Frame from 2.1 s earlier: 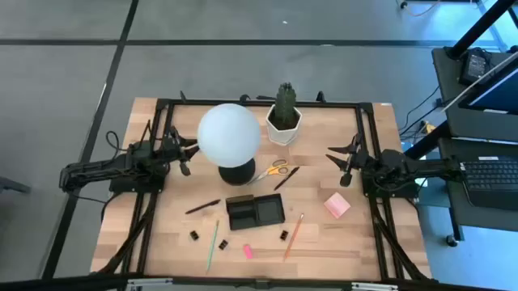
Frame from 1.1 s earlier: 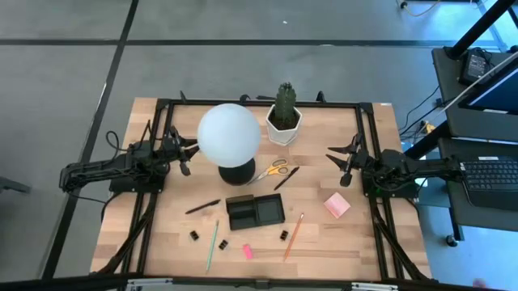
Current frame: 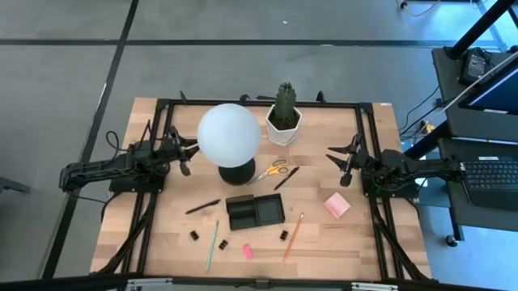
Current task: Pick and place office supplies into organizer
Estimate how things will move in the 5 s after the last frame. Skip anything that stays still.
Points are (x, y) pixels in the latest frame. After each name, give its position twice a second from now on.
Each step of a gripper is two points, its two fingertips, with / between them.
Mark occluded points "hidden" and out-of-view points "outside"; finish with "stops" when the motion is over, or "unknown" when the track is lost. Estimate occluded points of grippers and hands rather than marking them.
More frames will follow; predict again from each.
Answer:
robot's left gripper: (202, 140)/(203, 144) (202, 140)/(203, 144) (202, 140)/(203, 144) (202, 140)/(203, 144) (202, 140)/(203, 144) (202, 140)/(203, 144) (205, 148)/(205, 158) (205, 159)/(204, 169) (210, 166)/(210, 177) (217, 178)/(216, 189) (214, 193)/(214, 203)

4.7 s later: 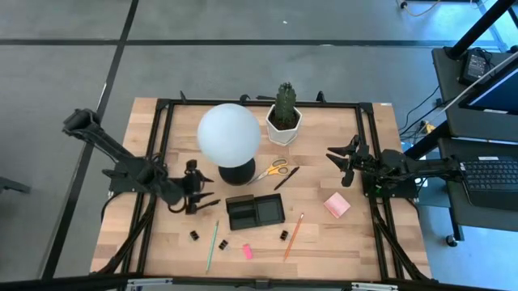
robot's left gripper: (214, 183)/(214, 194) (214, 195)/(215, 205) (217, 199)/(218, 209) (215, 199)/(216, 208) (214, 199)/(216, 208) (214, 201)/(216, 207) (214, 199)/(216, 206) (213, 197)/(215, 204) stops

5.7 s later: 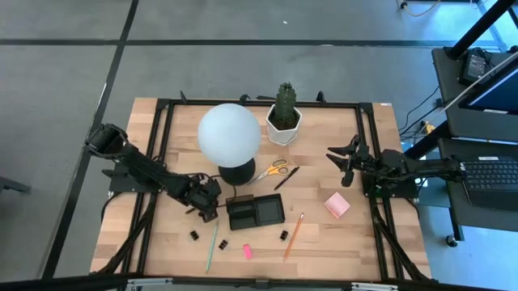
robot's left gripper: (210, 200)/(212, 203) (210, 202)/(211, 205) (211, 217)/(211, 219) (210, 214)/(211, 219) (215, 211)/(215, 215) (216, 212)/(216, 214) stops

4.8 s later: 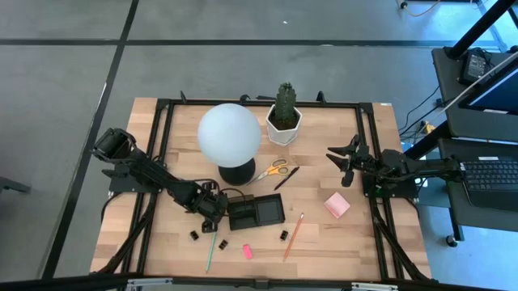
black pen: (202, 209) (204, 207) (210, 205) (226, 201) (242, 198) stops
robot's left gripper: (219, 210)/(219, 212) (220, 210)/(220, 211) (221, 207)/(221, 208) (243, 198)/(243, 200) (253, 194)/(253, 195) (254, 198)/(254, 199) (254, 197)/(255, 200) (254, 192)/(255, 197) (243, 220)/(242, 227) (227, 225)/(226, 230) (197, 239)/(195, 244)

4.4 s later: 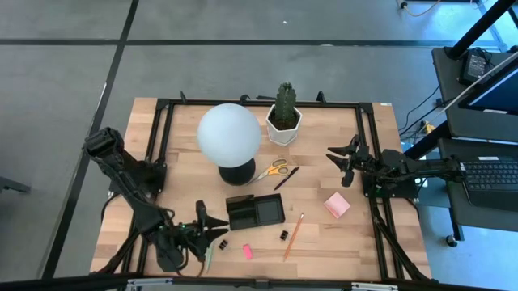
robot's left gripper: (229, 224)/(229, 229) (200, 238)/(198, 243) (194, 236)/(192, 240) (191, 237)/(188, 242) (188, 235)/(185, 239) (188, 234)/(186, 238) (189, 237)/(189, 237) (195, 235)/(195, 235) (203, 236)/(203, 236) (232, 225)/(232, 225) (235, 222)/(235, 222)

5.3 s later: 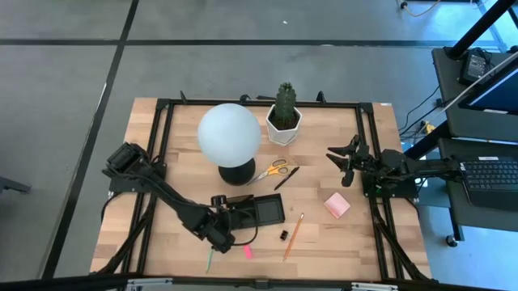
mint green pencil: (213, 246) (213, 246) (213, 246) (213, 246) (213, 246) (213, 246) (213, 246) (210, 246) (209, 247) (196, 245) (191, 245)
robot's left gripper: (232, 222)/(232, 222) (232, 222)/(232, 223) (231, 223)/(232, 225) (233, 230)/(234, 234) (219, 232)/(222, 235) (218, 235)/(221, 237) (213, 239)/(219, 242) (209, 242)/(215, 245) (207, 245)/(210, 247) (195, 245)/(195, 246) (189, 246)/(189, 247)

